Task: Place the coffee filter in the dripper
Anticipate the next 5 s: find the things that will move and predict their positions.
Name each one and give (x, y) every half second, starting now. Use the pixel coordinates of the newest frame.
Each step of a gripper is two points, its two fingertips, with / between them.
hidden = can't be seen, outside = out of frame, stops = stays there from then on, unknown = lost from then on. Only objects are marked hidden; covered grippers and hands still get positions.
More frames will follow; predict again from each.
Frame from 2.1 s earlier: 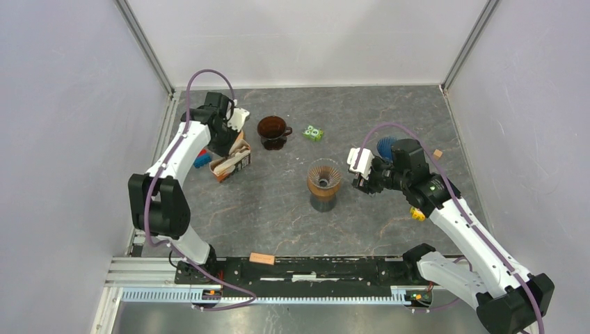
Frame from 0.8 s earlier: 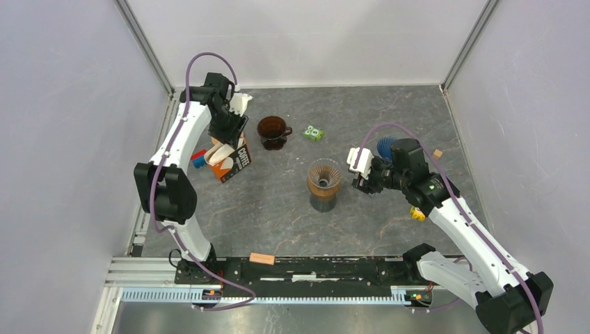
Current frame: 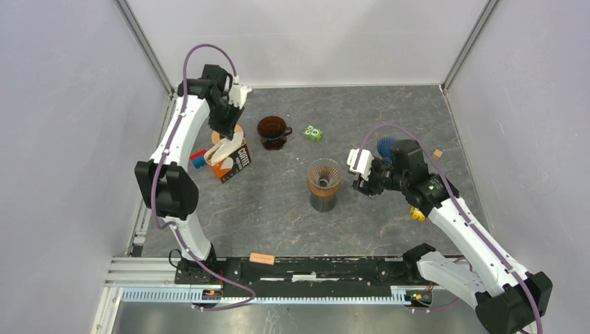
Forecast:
white paper coffee filter: (227, 147) (221, 136) (265, 146) (296, 162) (304, 172) (310, 185) stops
robot's left gripper: (231, 138)/(231, 138) (225, 123)/(225, 123) (264, 135)/(264, 135) (294, 152)/(294, 152) (292, 153)/(294, 162) (294, 158)/(297, 172) (294, 162)/(297, 176) (300, 163)/(302, 176) stops
robot's right gripper: (352, 185)/(357, 168) (352, 187)/(356, 170) (328, 164)/(332, 133) (310, 186)/(304, 160) (310, 179)/(310, 179) (315, 186)/(315, 186) stops

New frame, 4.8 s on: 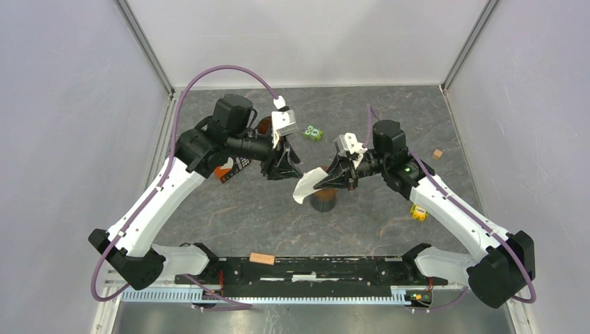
white paper coffee filter: (310, 185) (311, 185) (312, 192) (312, 192) (311, 192) (311, 192) (311, 192) (311, 189) (312, 185) (309, 152) (305, 113)
robot's left gripper: (300, 162)/(303, 174) (300, 161)/(302, 173) (301, 170)/(302, 184) (302, 170)/(303, 183) (303, 171)/(304, 183) (304, 171)/(304, 184) (306, 173)/(306, 185) (304, 179)/(305, 187) (310, 183)/(310, 183) (305, 148)/(305, 148) (302, 108)/(302, 108)
robot's right gripper: (314, 185)/(314, 185) (314, 187)/(314, 187) (316, 192)/(316, 192) (316, 193)/(316, 193) (315, 192)/(315, 192) (315, 192)/(315, 192) (315, 191)/(315, 191) (314, 192)/(314, 192) (314, 191)/(314, 191) (312, 151)/(320, 127) (306, 125)/(322, 103)

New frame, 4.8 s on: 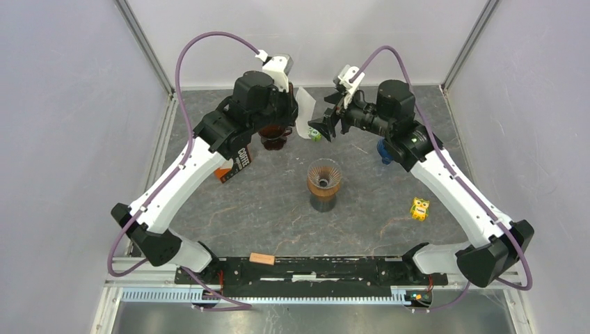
white paper coffee filter: (304, 113) (307, 115) (310, 117) (313, 119) (317, 121) (322, 121) (327, 122) (330, 122) stops
robot's left gripper: (301, 109)/(301, 109) (305, 109)/(305, 109) (308, 113)/(308, 113) (309, 115)/(309, 115) (315, 115)/(315, 115) (315, 115)/(315, 115) (318, 117)/(323, 118) (316, 116)/(330, 117) (317, 116)/(328, 117) (321, 118)/(331, 119) (325, 114)/(325, 114)
robot's right gripper: (309, 122)/(324, 99) (306, 123)/(322, 104) (308, 121)/(321, 105) (315, 115)/(328, 102) (319, 116)/(331, 104) (327, 112)/(327, 112) (330, 111)/(330, 111) (333, 109)/(333, 109) (333, 114)/(333, 114) stops

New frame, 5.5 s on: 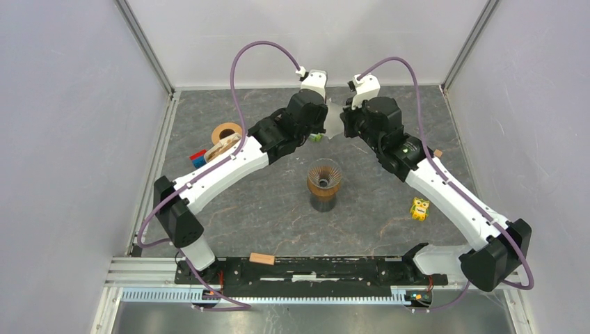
white paper coffee filter: (333, 119) (331, 118) (331, 120) (331, 123) (332, 127) (331, 133) (330, 138) (328, 143) stops
robot's left gripper: (320, 114)/(320, 114) (319, 112)/(319, 112) (324, 120)/(324, 120) (323, 116)/(323, 116) (323, 120)/(323, 120) (326, 128)/(326, 128) (323, 127)/(323, 127) (322, 134)/(322, 134) stops
robot's right gripper: (343, 114)/(343, 114) (339, 115)/(344, 114) (334, 118)/(347, 110) (343, 116)/(351, 111) (338, 124)/(353, 112) (333, 127)/(349, 112) (337, 124)/(352, 109) (334, 129)/(347, 112) (332, 133)/(345, 113) (336, 129)/(349, 114) (332, 135)/(346, 116)

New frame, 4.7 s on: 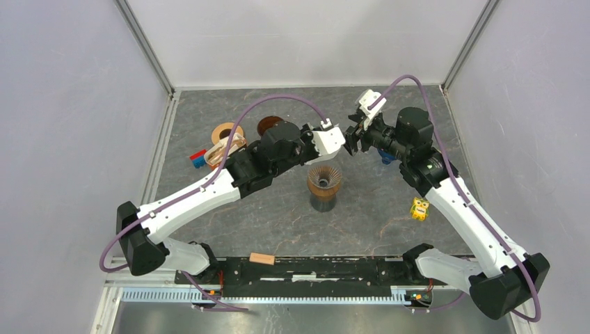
robot's left gripper: (319, 136)/(319, 136) (316, 139)/(316, 139) (314, 141)/(314, 141) (315, 140)/(315, 140) (315, 140)/(315, 140) (315, 143)/(315, 143) (317, 147)/(317, 147) (316, 148)/(316, 148) (315, 146)/(315, 146) (314, 134)/(315, 135) (313, 133)/(317, 141)
robot's right gripper: (335, 133)/(349, 116) (330, 135)/(344, 115) (329, 137)/(341, 120) (330, 135)/(334, 129) (332, 136)/(332, 136) (329, 144)/(339, 127) (327, 146)/(335, 130) (327, 145)/(331, 135) (330, 140)/(330, 140) (331, 139)/(331, 139) (333, 136)/(333, 136)

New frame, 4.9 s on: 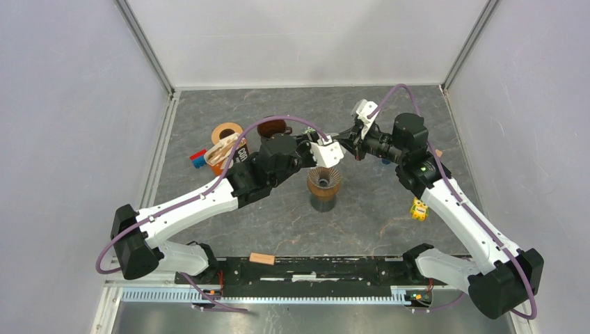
white paper coffee filter: (329, 150) (332, 153) (333, 165) (330, 170) (328, 169) (326, 169) stops
robot's left gripper: (313, 133)/(317, 141) (310, 129)/(320, 155) (313, 133)/(320, 167) (303, 142)/(310, 174) (301, 136)/(316, 162) (301, 137)/(319, 158) (301, 141)/(319, 162) stops
robot's right gripper: (334, 136)/(334, 136) (334, 139)/(334, 139) (336, 144)/(336, 144) (334, 156)/(334, 156) (332, 156)/(332, 155) (328, 160)/(333, 152) (330, 166)/(340, 150) (330, 169)/(341, 153) (330, 171)/(341, 154) stops

